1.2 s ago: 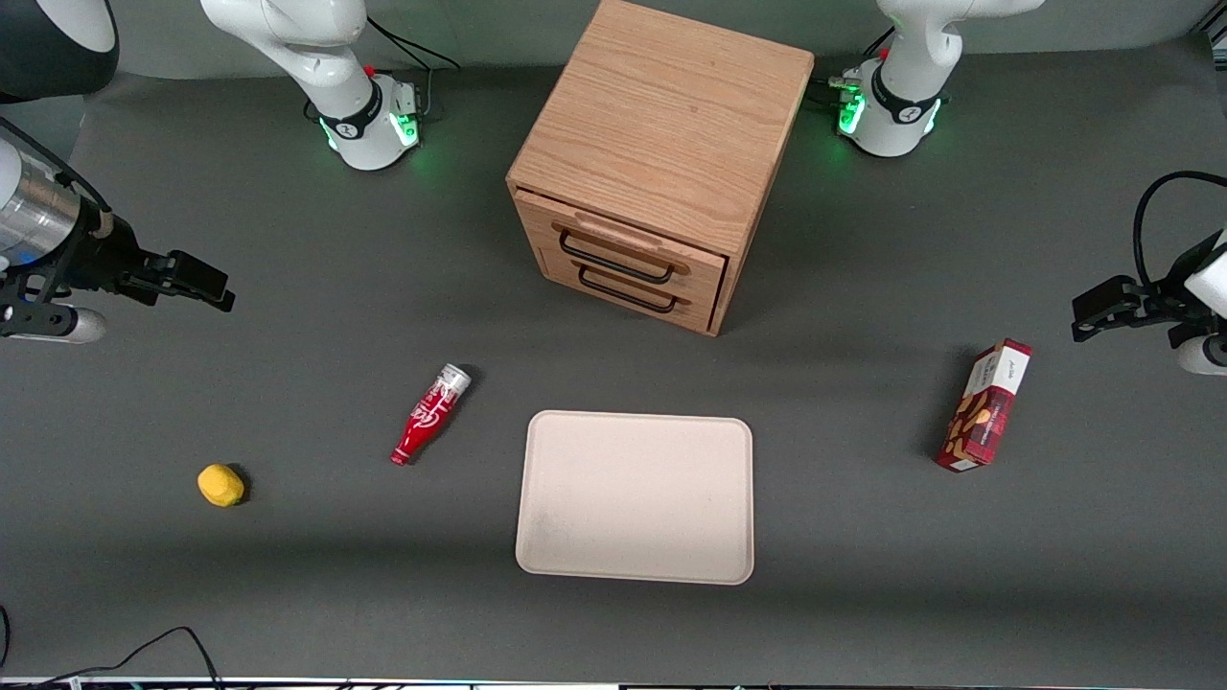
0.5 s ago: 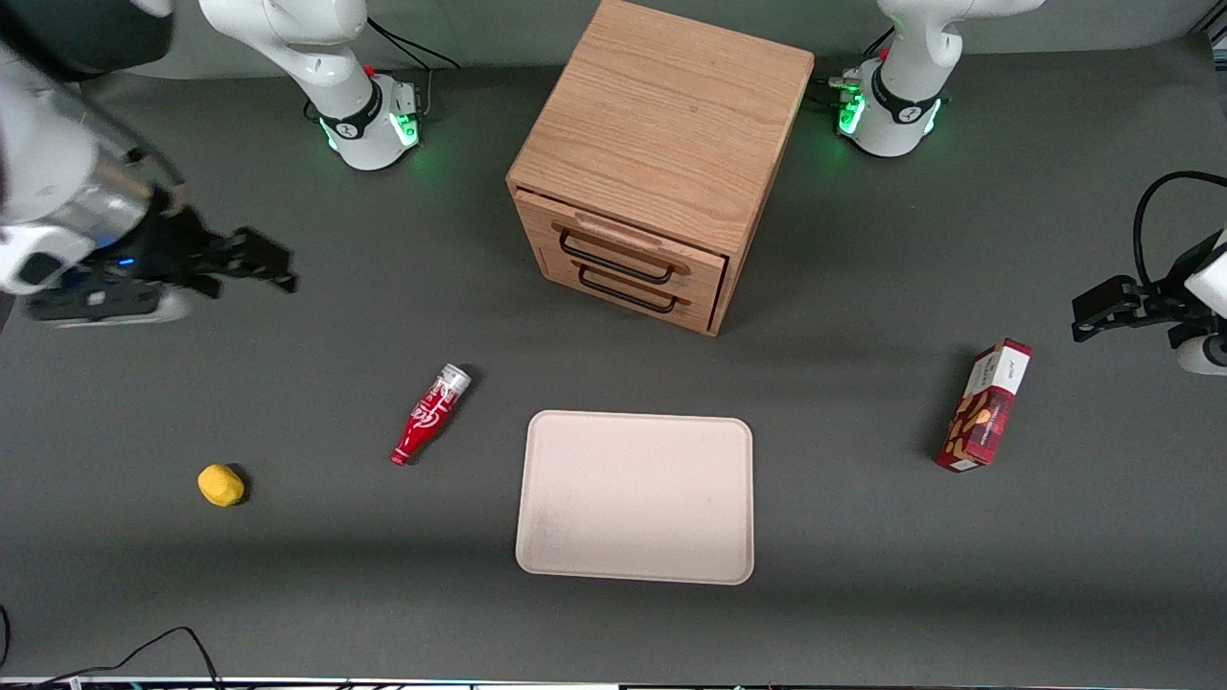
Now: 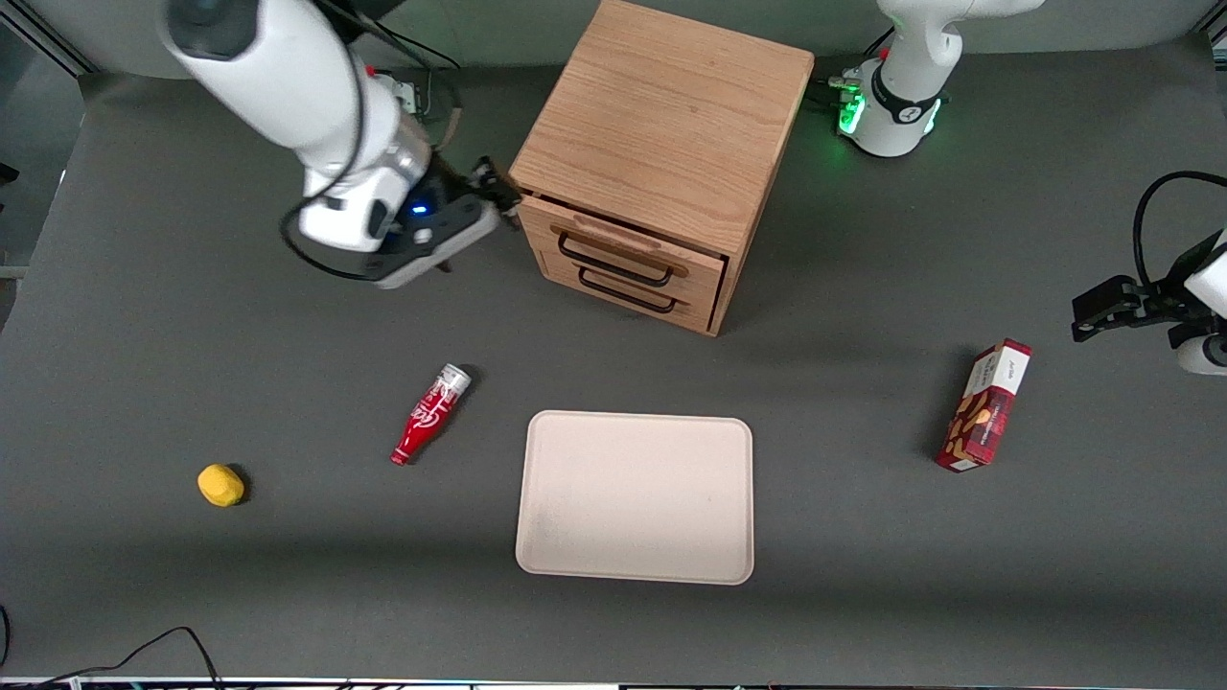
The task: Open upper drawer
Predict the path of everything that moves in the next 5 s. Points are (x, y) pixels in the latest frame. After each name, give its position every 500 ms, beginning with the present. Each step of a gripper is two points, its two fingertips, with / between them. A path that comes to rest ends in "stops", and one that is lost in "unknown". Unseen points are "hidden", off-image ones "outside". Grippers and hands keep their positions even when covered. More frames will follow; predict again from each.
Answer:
wooden upper drawer with black handle: (646, 180) (646, 180) (646, 180) (642, 190) (638, 201) (634, 210) (632, 213) (628, 221) (617, 248) (605, 278) (595, 297)
gripper: (451, 265)/(514, 226) (551, 271)/(597, 222) (574, 285)/(613, 235) (578, 298)/(613, 248) (573, 320)/(606, 269) (558, 334)/(592, 283) (544, 350)/(578, 297) (544, 355)/(576, 302) (525, 384)/(559, 332) (493, 423)/(532, 372) (476, 442)/(518, 392)

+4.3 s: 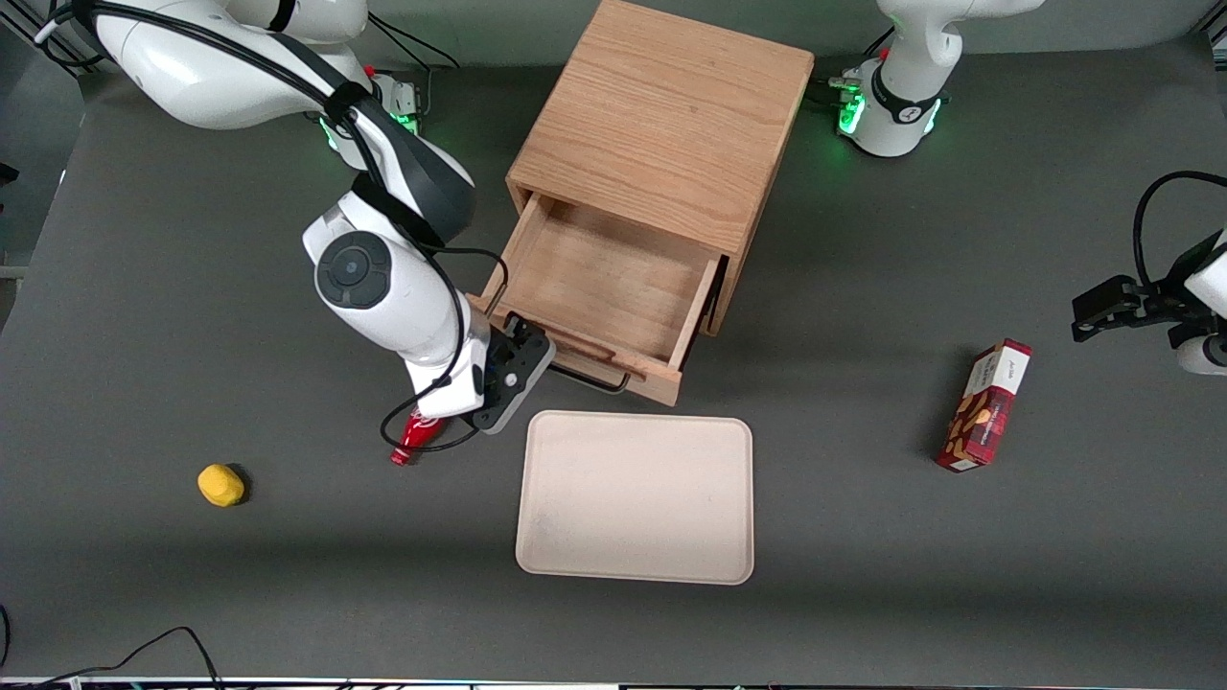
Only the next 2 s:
wooden upper drawer with black handle: (608, 272) (598, 291) (588, 310) stops
gripper: (501, 411)/(539, 359) (480, 438)/(522, 387) (470, 447)/(513, 398) (477, 449)/(522, 400) (435, 434)/(487, 384)

